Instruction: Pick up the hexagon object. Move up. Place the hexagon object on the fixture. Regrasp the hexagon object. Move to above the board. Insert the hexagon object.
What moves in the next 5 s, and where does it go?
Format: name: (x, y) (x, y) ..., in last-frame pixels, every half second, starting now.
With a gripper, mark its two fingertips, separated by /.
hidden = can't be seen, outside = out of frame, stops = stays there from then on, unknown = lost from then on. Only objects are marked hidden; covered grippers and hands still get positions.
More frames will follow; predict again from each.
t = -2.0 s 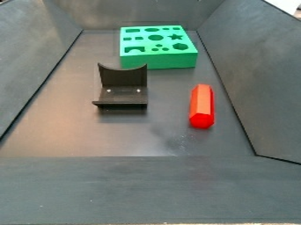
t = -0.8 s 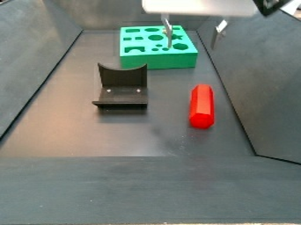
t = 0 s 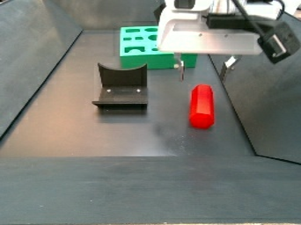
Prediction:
red hexagonal peg: (202, 106) (202, 106) (202, 106) (201, 106) (203, 104) (205, 102) (207, 99) (211, 86) (215, 71) (216, 50) (214, 26)
gripper: (182, 80)/(218, 81) (181, 90)/(216, 92) (181, 102)/(215, 105) (188, 105)/(209, 107) (192, 107)/(208, 108) (194, 108)/(210, 109) (195, 99)/(211, 100) (198, 87)/(215, 88) (200, 72)/(218, 73) (205, 53)/(225, 54) (201, 30)/(221, 32)

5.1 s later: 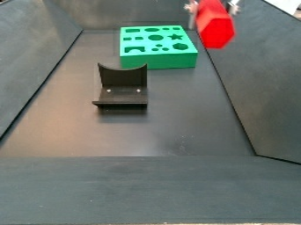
red hexagonal peg: (214, 22) (194, 16) (174, 10) (154, 8) (138, 22) (127, 22) (123, 37) (123, 63) (121, 78) stops
gripper: (197, 27)/(217, 29) (176, 15)/(195, 16) (158, 7)/(177, 8) (144, 16)/(162, 17) (129, 21)/(147, 23) (118, 20)/(136, 21) (113, 29)/(131, 29) (114, 59)/(130, 59) (114, 75)/(129, 75) (104, 73)/(137, 73) (99, 53)/(135, 53)

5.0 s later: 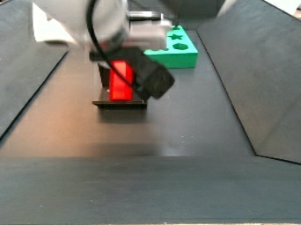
gripper: (99, 53)/(135, 53) (96, 28)/(135, 28) (99, 6)/(137, 4) (98, 8)/(137, 5) (98, 10)/(138, 6) (98, 9)/(139, 6) (98, 6)/(140, 5) (97, 5)/(139, 4) (102, 30)/(142, 27) (106, 57)/(142, 55) (107, 75)/(141, 73)

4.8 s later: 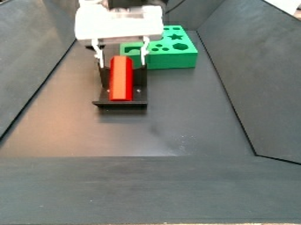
red hexagonal peg: (121, 78) (121, 78) (122, 77) (119, 52) (117, 25) (116, 1) hidden hidden hidden hidden hidden
gripper: (107, 68)/(142, 66) (107, 76)/(140, 74) (115, 73)/(131, 72) (113, 50)/(130, 50) (109, 21)/(128, 21) outside outside outside outside outside outside

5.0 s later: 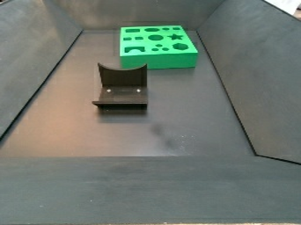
red hexagonal peg: hidden hidden hidden hidden hidden (170, 4) (172, 9) (175, 16) (179, 23) (181, 26) (183, 28)
gripper: outside outside outside outside outside outside outside/(177, 0) (166, 5)/(179, 5) (172, 18)/(185, 19) (175, 22)/(187, 23) (178, 23)/(190, 24)

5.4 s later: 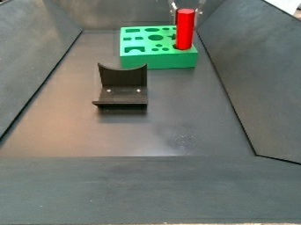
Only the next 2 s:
red hexagonal peg: (185, 29) (184, 29) (183, 29) (183, 31) (183, 38)
gripper: (178, 23)/(190, 24) (177, 23)/(189, 24) (177, 24)/(189, 25) (177, 25)/(189, 26) (177, 31)/(189, 32)

